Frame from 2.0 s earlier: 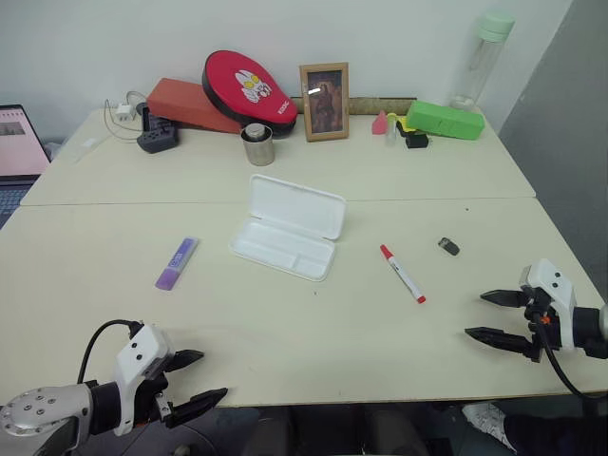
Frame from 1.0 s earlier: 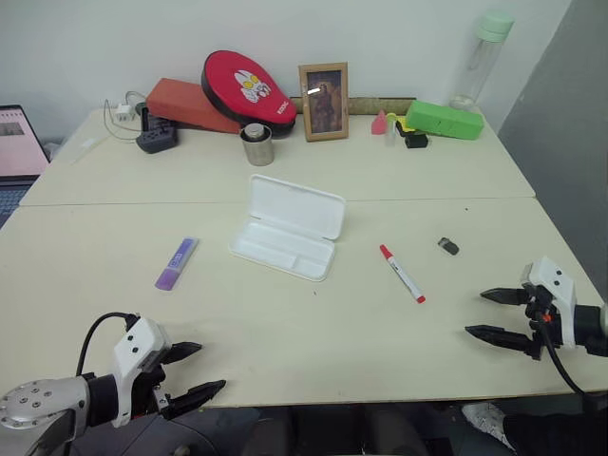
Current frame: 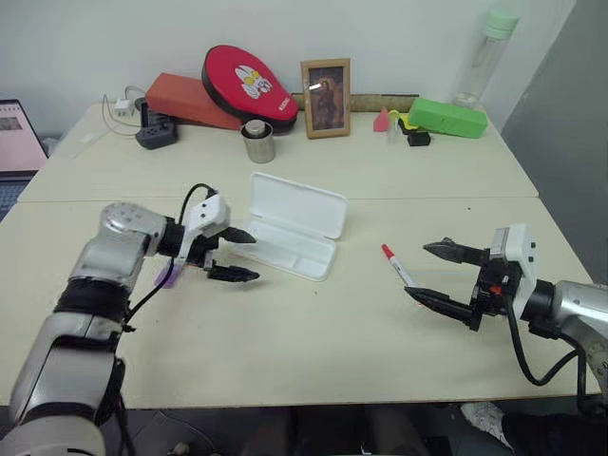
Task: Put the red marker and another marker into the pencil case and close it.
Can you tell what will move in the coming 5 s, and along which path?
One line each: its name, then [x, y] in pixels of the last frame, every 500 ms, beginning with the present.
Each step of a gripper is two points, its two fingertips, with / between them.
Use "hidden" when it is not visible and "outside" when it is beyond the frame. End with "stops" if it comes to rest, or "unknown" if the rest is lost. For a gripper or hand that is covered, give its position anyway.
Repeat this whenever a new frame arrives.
white plastic pencil case: [289, 228] [286, 229] [280, 230] [282, 237] [294, 255] [302, 266] stops
red marker: [403, 274] [403, 274] [403, 274] [403, 274] [403, 274] [403, 274] [403, 274] [403, 274] [403, 274] [403, 274] [378, 273]
left gripper: [256, 240]/[259, 276] [269, 252]/[267, 278] [269, 265]/[268, 277] [274, 274]/[275, 281] [285, 294]/[287, 301] [294, 306]/[296, 315] [299, 300]/[299, 323] [305, 276]/[310, 321] [313, 254]/[323, 299] [320, 232]/[336, 277] [292, 236]/[311, 280]
right gripper: [423, 247]/[405, 289] [426, 248]/[403, 290] [429, 249]/[406, 291] [429, 251]/[409, 298] [427, 257]/[412, 308] [423, 260]/[411, 313] [422, 258]/[408, 309] [424, 256]/[408, 300] [422, 261]/[406, 292] [419, 266]/[405, 284] [390, 270]/[383, 280]

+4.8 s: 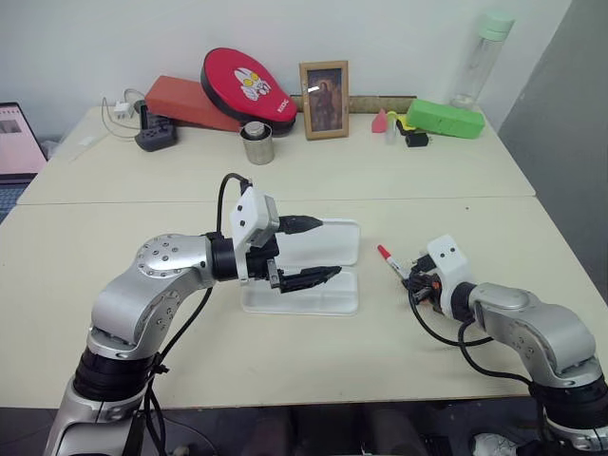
red marker: [401, 274] [345, 271] [311, 275] [307, 274] [308, 279] [307, 284] stops
flat purple marker: hidden [177, 263] [177, 263] [177, 263] [177, 263] [176, 263] [188, 270] [209, 281] [229, 293] [257, 290] [272, 296]
left gripper: [323, 223]/[341, 269] [246, 255]/[266, 297] [218, 273]/[241, 314] [219, 274]/[244, 316] [171, 259]/[207, 283] [152, 260]/[192, 269] [174, 271]/[205, 282] [198, 279]/[216, 295] [221, 288]/[228, 308] [250, 282]/[253, 302] [266, 286]/[266, 306]
right gripper: [412, 272]/[403, 281] [357, 268]/[354, 278] [323, 269]/[322, 280] [311, 261]/[312, 286] [301, 243]/[301, 288] [301, 233]/[297, 284] [315, 231]/[310, 281] [334, 232]/[330, 281] [352, 233]/[350, 282] [368, 235]/[361, 283] [381, 236]/[368, 283]

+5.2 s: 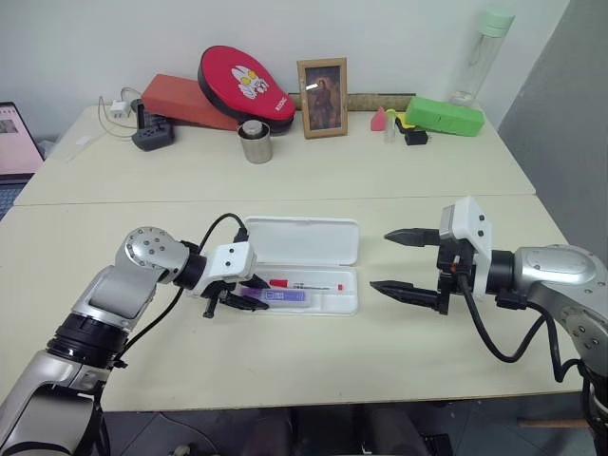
small dark USB drive: hidden hidden hidden [448, 246] [448, 246] [448, 246] [409, 230] [354, 289] [342, 296] [339, 298] [339, 301]
left gripper: [270, 287]/[269, 307] [274, 288]/[273, 307] [280, 280]/[275, 318] [356, 211]/[371, 257] [379, 202]/[404, 246] [376, 199]/[401, 243] [323, 251]/[333, 300] [286, 257]/[292, 308] [288, 257]/[295, 307] [288, 255]/[297, 305] [285, 252]/[297, 301]
right gripper: [384, 237]/[370, 283] [381, 237]/[368, 284] [381, 237]/[368, 284] [451, 224]/[423, 248] [457, 234]/[435, 252] [450, 240]/[443, 247] [409, 227]/[405, 235] [354, 284]/[352, 292] [342, 290]/[340, 299] [340, 281]/[336, 300] [342, 265]/[335, 302]

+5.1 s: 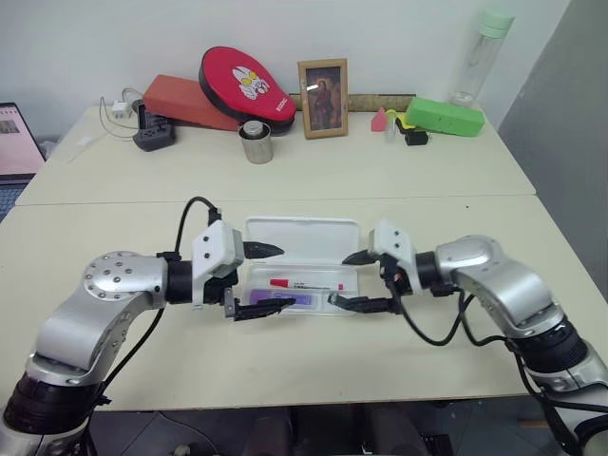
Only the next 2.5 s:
white plastic pencil case: [302, 266] [302, 266] [302, 272] [301, 281] [298, 294] [298, 295]
left gripper: [284, 252]/[296, 300] [212, 204]/[243, 241] [193, 204]/[226, 239] [207, 221]/[235, 262] [230, 245]/[244, 293] [241, 250]/[252, 297]
right gripper: [342, 262]/[334, 302] [340, 200]/[336, 222] [334, 207]/[331, 214] [330, 242]/[328, 247] [324, 275]/[323, 279] [323, 295]/[322, 300]

